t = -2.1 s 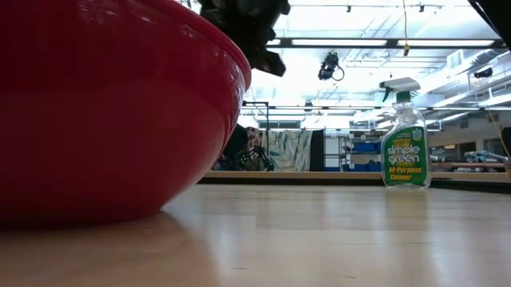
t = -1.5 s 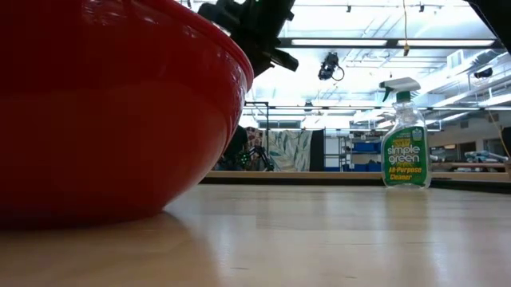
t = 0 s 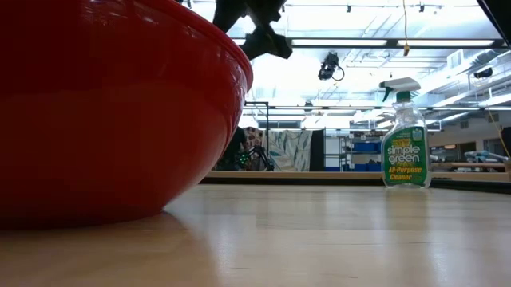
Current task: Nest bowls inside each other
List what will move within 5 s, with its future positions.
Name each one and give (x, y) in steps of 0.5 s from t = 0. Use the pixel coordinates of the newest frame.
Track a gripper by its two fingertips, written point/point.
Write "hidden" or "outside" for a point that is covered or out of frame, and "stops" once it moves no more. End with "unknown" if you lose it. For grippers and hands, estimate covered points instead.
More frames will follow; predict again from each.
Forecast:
smaller red bowl: hidden (174, 18) (154, 10) hidden hidden hidden hidden hidden hidden hidden hidden
robot's left gripper: (167, 64)/(167, 64) (169, 45)/(169, 45) (174, 31)/(174, 30) (83, 12)/(82, 11) (121, 118)/(121, 117) (121, 148)/(122, 146) (125, 122)/(133, 106) (153, 52)/(156, 37) (161, 55)/(164, 44) (137, 81)/(140, 69) (123, 97)/(126, 83)
robot's right gripper: (212, 48)/(232, 69) (238, 57)/(257, 74) (227, 37)/(247, 58) (268, 39)/(280, 56) (302, 58)/(308, 69) (314, 44)/(321, 58) (305, 41)/(314, 57) (310, 37)/(318, 54) (351, 28)/(358, 49) (381, 55)/(386, 76) (394, 68)/(398, 88)

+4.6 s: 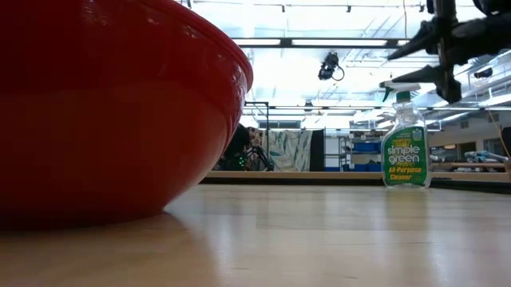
robot's left gripper: (133, 82)/(136, 69) (126, 98)/(128, 84) (135, 102)/(137, 87) stops
robot's right gripper: (385, 61)/(390, 82) (396, 68)/(399, 89) (401, 89)/(404, 111) (395, 101)/(399, 120) (396, 110)/(397, 122) stops

